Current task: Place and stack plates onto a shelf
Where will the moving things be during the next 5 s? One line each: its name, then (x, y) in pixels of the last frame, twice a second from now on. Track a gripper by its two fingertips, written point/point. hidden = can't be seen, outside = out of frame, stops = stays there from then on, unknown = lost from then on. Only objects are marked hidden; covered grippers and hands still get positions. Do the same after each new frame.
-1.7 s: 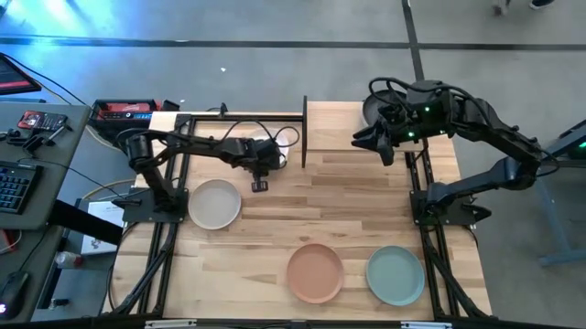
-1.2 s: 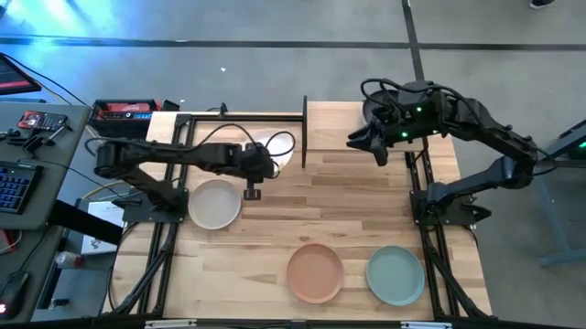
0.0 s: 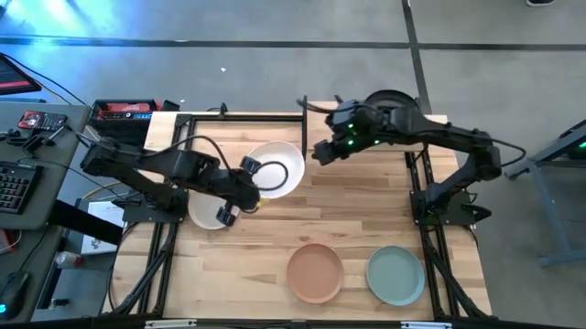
white plate: (276, 169) (278, 184) (280, 185) (282, 184) (285, 182) (298, 186) (310, 176) (326, 135) (332, 125) (338, 115) (339, 112)
robot's left gripper: (259, 195)/(259, 196) (262, 208)/(261, 208) (264, 207)/(264, 207) (269, 204)/(269, 204) (269, 202)/(268, 204) (272, 199)/(270, 206) (272, 197)/(270, 204) (273, 171)/(272, 178) (267, 148)/(268, 155) (263, 136)/(264, 143) (263, 136)/(264, 143)
robot's right gripper: (313, 157)/(317, 155) (306, 175)/(312, 173) (308, 176)/(314, 174) (310, 175)/(312, 175) (311, 175)/(311, 175) (323, 175)/(323, 175) (334, 165)/(334, 165) (350, 128)/(350, 128) (365, 104)/(365, 104) (367, 102)/(367, 102) (362, 107)/(362, 107)

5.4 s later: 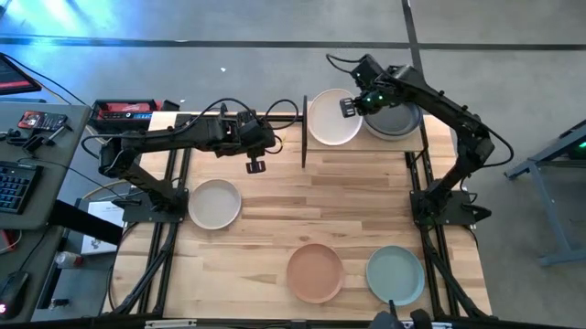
robot's right gripper: (358, 111)/(358, 111) (355, 116)/(355, 116) (355, 116)/(355, 116) (354, 114)/(355, 113) (347, 115)/(350, 114) (359, 117)/(362, 116) (356, 118)/(359, 118) (345, 131)/(348, 129) (346, 136)/(349, 135) (353, 130)/(356, 129) (348, 132)/(350, 131)

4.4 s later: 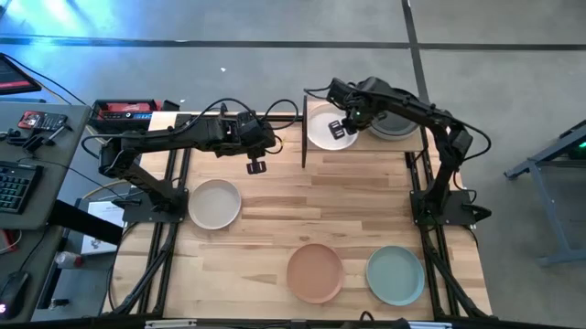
beige plate: (214, 204) (214, 204) (214, 204) (214, 204) (214, 204) (214, 204) (214, 204) (216, 203) (227, 199) (249, 186) (268, 166)
robot's left gripper: (263, 137)/(264, 144) (263, 138)/(265, 145) (251, 155)/(253, 161) (232, 188)/(235, 193) (227, 205)/(230, 210) (232, 218)/(236, 223) (230, 219)/(234, 223) (232, 221)/(232, 221) (233, 223)/(233, 223) (245, 208)/(245, 208) (254, 187)/(254, 187)
robot's right gripper: (352, 132)/(355, 130) (351, 131)/(354, 130) (330, 133)/(333, 131) (323, 156)/(327, 154) (321, 171)/(324, 169) (319, 178)/(323, 176) (319, 179)/(323, 177) (319, 179)/(323, 177) (319, 172)/(323, 170) (319, 160)/(323, 158) (312, 141)/(318, 139)

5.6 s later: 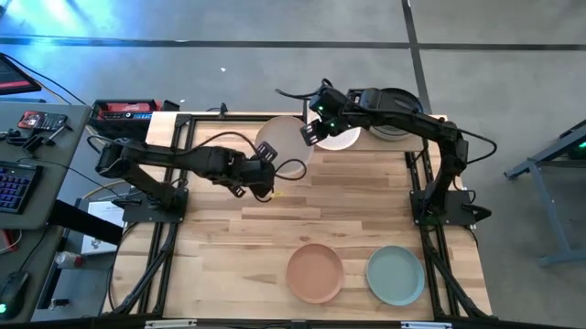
beige plate: (284, 144) (287, 140) (294, 137) (295, 136) (301, 134) (315, 122) (332, 111) (335, 121) (334, 123) (334, 128) (334, 129)
robot's left gripper: (265, 166)/(265, 166) (268, 160)/(268, 160) (273, 158)/(273, 158) (274, 153)/(273, 154) (278, 151)/(276, 156) (275, 145)/(274, 151) (272, 139)/(272, 145) (270, 133)/(270, 139) stops
robot's right gripper: (314, 131)/(320, 128) (314, 131)/(320, 128) (315, 127)/(319, 126) (317, 127)/(317, 127) (322, 126)/(322, 126) (335, 110)/(335, 110) (351, 96)/(351, 96) (353, 108)/(353, 108) (351, 109)/(351, 109) (348, 108)/(351, 107) (342, 120)/(345, 118)

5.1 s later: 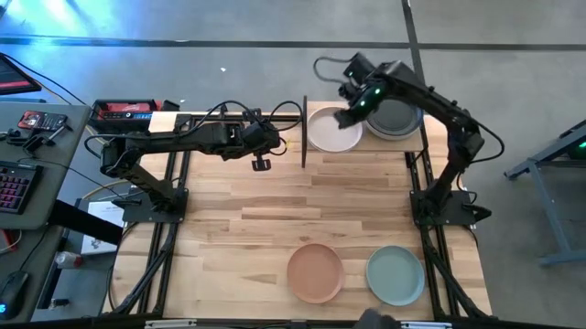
robot's left gripper: (269, 132)/(270, 138) (269, 132)/(269, 138) (269, 132)/(269, 138) (268, 133)/(269, 138) (269, 134)/(270, 139) (268, 134)/(270, 140) (253, 141)/(255, 146) (252, 151)/(253, 156) (254, 160)/(256, 165) (255, 164)/(257, 169) (257, 169)/(258, 174)
robot's right gripper: (339, 128)/(343, 126) (338, 139)/(342, 137) (339, 144)/(343, 141) (337, 141)/(341, 139) (339, 132)/(343, 130) (339, 126)/(344, 123) (338, 158)/(343, 155) (337, 203)/(342, 201) (353, 256)/(360, 255) (365, 282)/(372, 281) (365, 285)/(372, 284)

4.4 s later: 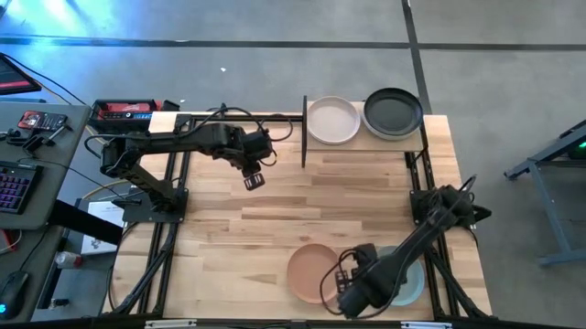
teal plate: (395, 275) (395, 275) (395, 275) (395, 275) (395, 277) (398, 284) (389, 256) (372, 205) (373, 139) (364, 101) (340, 101)
robot's right gripper: (363, 277)/(370, 276) (366, 285)/(372, 284) (367, 285)/(373, 284) (372, 290)/(378, 288) (375, 294)/(375, 294) (373, 290)/(373, 290) (364, 267)/(365, 267) (348, 222)/(348, 222) (353, 156)/(353, 156) (352, 121)/(352, 121) (340, 126)/(340, 126)

